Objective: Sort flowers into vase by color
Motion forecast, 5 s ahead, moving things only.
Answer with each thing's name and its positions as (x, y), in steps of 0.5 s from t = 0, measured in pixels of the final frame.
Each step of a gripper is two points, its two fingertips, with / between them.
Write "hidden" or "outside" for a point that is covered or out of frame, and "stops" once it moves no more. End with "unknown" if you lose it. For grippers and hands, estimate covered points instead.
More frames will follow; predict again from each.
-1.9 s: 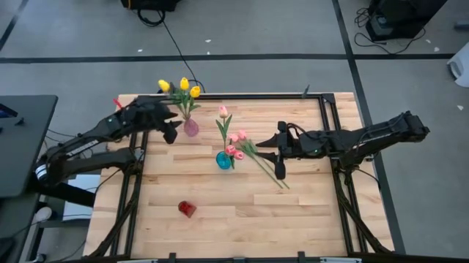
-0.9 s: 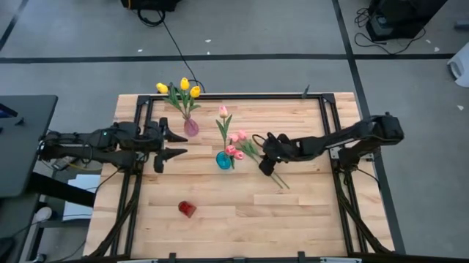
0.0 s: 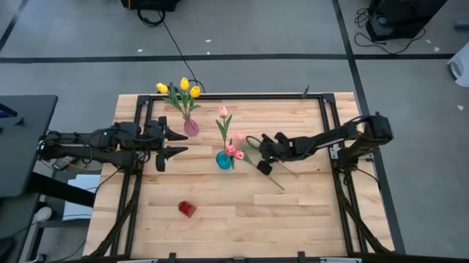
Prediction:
pink tulip with green stem: (258, 150) (251, 133) (244, 116) (223, 125) (217, 126) (216, 126) (206, 126) (165, 116) (174, 153) (180, 173) (182, 183)
robot's left gripper: (188, 139)/(188, 148) (198, 136)/(197, 146) (217, 122)/(218, 134) (229, 133)/(227, 145) (230, 133)/(229, 139) (230, 135)/(229, 138) (229, 139)/(228, 139) (197, 127)/(197, 127) (176, 166)/(176, 166) (179, 193)/(179, 193) (180, 198)/(180, 198)
robot's right gripper: (262, 154)/(262, 153) (262, 133)/(262, 133) (250, 127)/(250, 126) (227, 135)/(227, 135) (224, 136)/(224, 135) (224, 135)/(224, 134) (230, 135)/(230, 130) (259, 132)/(259, 124) (256, 153)/(256, 147) stops

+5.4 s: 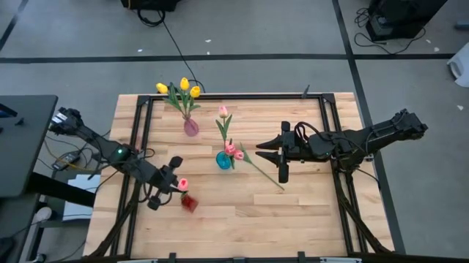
pink tulip with green stem: (185, 191) (190, 178) (196, 173) (199, 174) stops
pink tulip with green stem: (249, 161) (249, 161) (249, 161) (249, 161) (249, 161) (249, 161) (249, 161) (253, 131) (246, 115) (222, 128) (207, 141)
red glass vase: (189, 203) (196, 182) (196, 176) stops
robot's left gripper: (187, 193)/(187, 193) (193, 175)/(193, 175) (195, 171)/(195, 171) (192, 164)/(191, 173) (183, 144)/(184, 153) (183, 143)/(185, 152) (183, 143)/(184, 152) (183, 142)/(185, 151) (184, 129)/(185, 135) (208, 143)/(207, 150) (224, 151)/(224, 157)
robot's right gripper: (256, 153)/(257, 147) (256, 153)/(257, 147) (255, 149)/(256, 144) (257, 151)/(258, 145) (260, 158)/(263, 154) (254, 165)/(256, 161) (251, 165)/(252, 162) (256, 150)/(256, 150) (258, 117)/(258, 117) (234, 139)/(234, 139) (220, 146)/(220, 146)

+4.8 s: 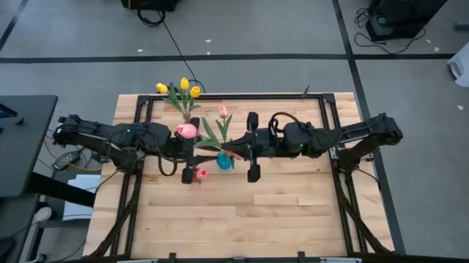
pink tulip with green stem: (207, 141) (207, 141) (207, 140) (204, 142) (178, 132) (148, 118) (118, 104) (151, 127) (174, 143) (177, 145) (180, 155)
pink tulip with green stem: (230, 152) (230, 152) (230, 152) hidden hidden (216, 155) stops
robot's left gripper: (219, 150)/(218, 156) (228, 149)/(228, 156) (230, 147)/(229, 154) (230, 149)/(230, 150) (220, 145)/(220, 145) (184, 131)/(184, 131) (161, 116)/(161, 116) (176, 140)/(176, 140) (184, 158)/(184, 158) (186, 159)/(186, 159) (187, 166)/(187, 169)
robot's right gripper: (222, 145)/(222, 145) (220, 145)/(220, 145) (221, 146)/(221, 146) (220, 147)/(220, 147) (229, 145)/(230, 138) (258, 141)/(259, 131) (263, 145)/(264, 136) (272, 147)/(274, 139) (276, 153)/(277, 145) stops

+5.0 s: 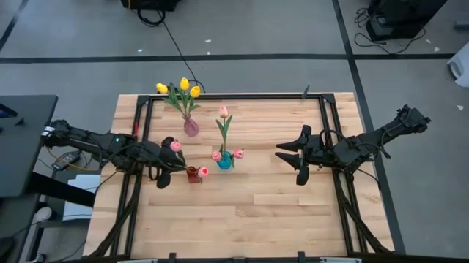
robot's left gripper: (187, 166)/(187, 169) (185, 162)/(183, 170) (184, 174)/(181, 182) (181, 172)/(179, 180) (167, 180)/(167, 187) (164, 197)/(160, 203) (164, 160)/(161, 168) (171, 153)/(169, 162) (162, 148)/(159, 156) (176, 162)/(173, 170) (174, 159)/(171, 167)
robot's right gripper: (275, 153)/(277, 146) (275, 153)/(277, 146) (275, 151)/(276, 144) (275, 151)/(276, 144) (275, 151)/(276, 144) (275, 151)/(276, 144) (275, 151)/(276, 144) (297, 138)/(298, 130) (305, 140)/(305, 133) (307, 143)/(307, 136) (312, 145)/(311, 138)

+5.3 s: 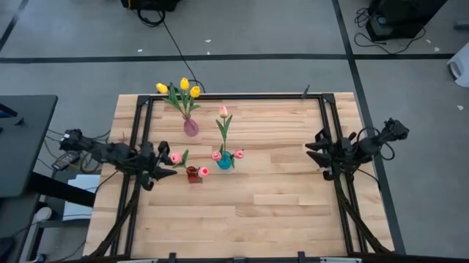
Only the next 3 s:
robot's left gripper: (180, 165)/(177, 173) (182, 165)/(180, 173) (182, 155)/(181, 164) stops
robot's right gripper: (307, 151)/(306, 145) (304, 142)/(305, 136) (304, 132)/(307, 128) stops

